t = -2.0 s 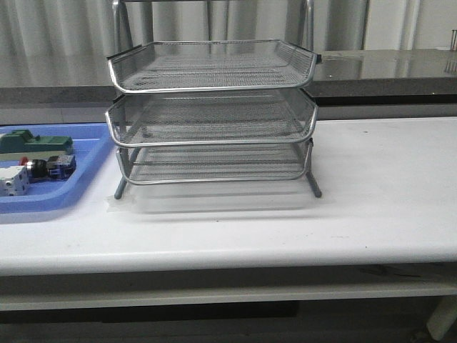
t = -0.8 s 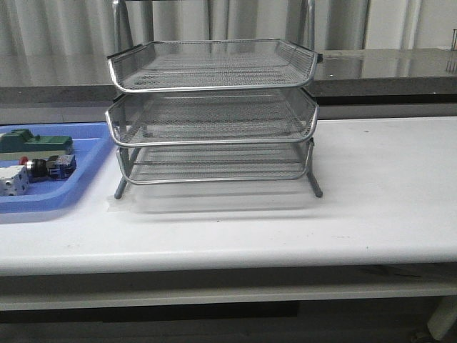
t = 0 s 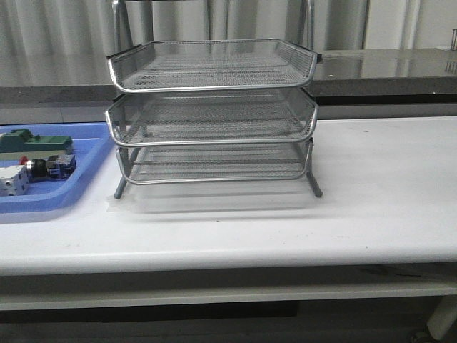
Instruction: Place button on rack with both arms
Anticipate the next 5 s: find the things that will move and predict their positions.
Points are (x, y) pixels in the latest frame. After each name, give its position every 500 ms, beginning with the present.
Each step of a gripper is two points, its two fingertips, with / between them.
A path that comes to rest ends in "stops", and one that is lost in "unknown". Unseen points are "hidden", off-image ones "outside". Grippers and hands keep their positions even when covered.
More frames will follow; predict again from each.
middle silver mesh tray: (211, 118) (211, 118) (211, 118) (211, 118) (211, 118) (211, 118) (210, 119) (210, 119) (209, 128) (208, 134) (207, 137)
robot's right gripper: outside (426, 122)/(426, 122) (369, 97)/(394, 122) (321, 111)/(340, 136) (286, 121)/(302, 145) (279, 121)/(291, 141) (283, 128)/(289, 137) (284, 143)/(289, 153) (293, 152)/(299, 162) (303, 161)/(310, 171) (304, 161)/(313, 174)

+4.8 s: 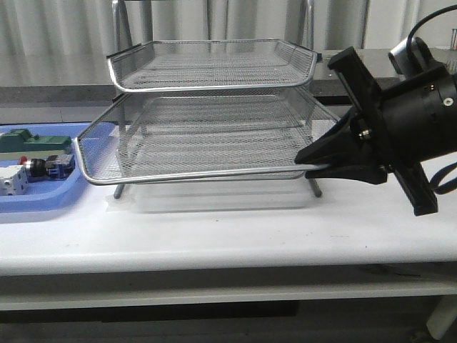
robot's right gripper: (305, 160)/(312, 171) (297, 156)/(319, 187) (306, 149)/(333, 179) (382, 172)/(422, 192) outside outside outside outside stops

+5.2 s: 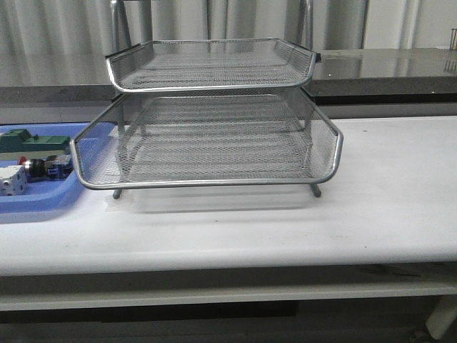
robot's left gripper: outside outside outside outside/(16, 70) (23, 112)/(39, 130) (38, 136)/(52, 153) (42, 159)/(55, 177) (43, 169)/(55, 186) (45, 162)/(52, 171) (38, 82)/(48, 90) outside

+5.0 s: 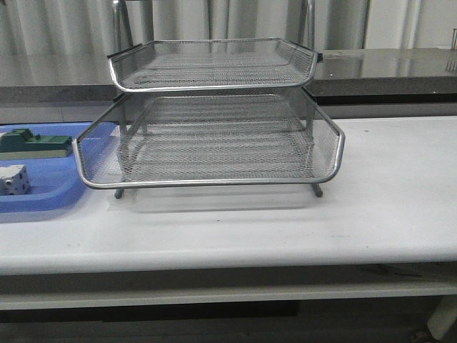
red-capped push button: hidden hidden (186, 51) (190, 89) (194, 117) (197, 121) (200, 125) (204, 134) stops
robot's left gripper: outside outside (191, 22)/(201, 30) (196, 90)/(205, 99) (202, 120)/(211, 130) (201, 119)/(212, 131) (200, 117)/(213, 132) (199, 109)/(214, 125) outside/(127, 5) outside outside

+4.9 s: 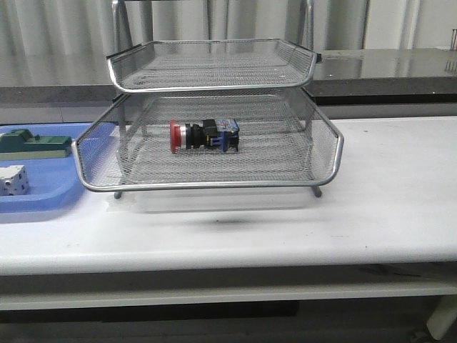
middle silver mesh tray: (207, 140) (207, 140) (207, 140) (207, 140) (207, 140) (207, 140) (207, 140) (207, 140) (208, 138) (209, 131) (210, 125)
red-capped push button: (204, 136) (204, 136) (204, 136) (204, 136) (204, 136) (204, 136) (204, 136) (204, 136) (205, 133) (205, 128) (207, 120)
robot's right gripper: outside outside outside outside outside outside outside (362, 208)/(362, 208) (263, 216)/(263, 216) (226, 202)/(226, 202) (224, 172)/(224, 172)

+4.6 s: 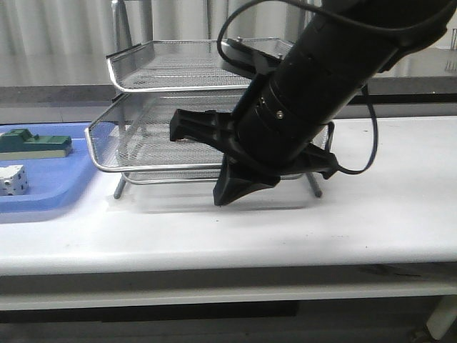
middle silver mesh tray: (209, 130) (210, 124) (211, 117) (211, 114) stops
red-capped push button: (206, 126) (207, 119) (208, 111) (208, 106) stops
robot's right gripper: (221, 196)/(221, 196) (229, 164)/(229, 164) (239, 145)/(239, 145) (248, 128)/(248, 128) (337, 97)/(337, 97) outside outside outside outside outside outside

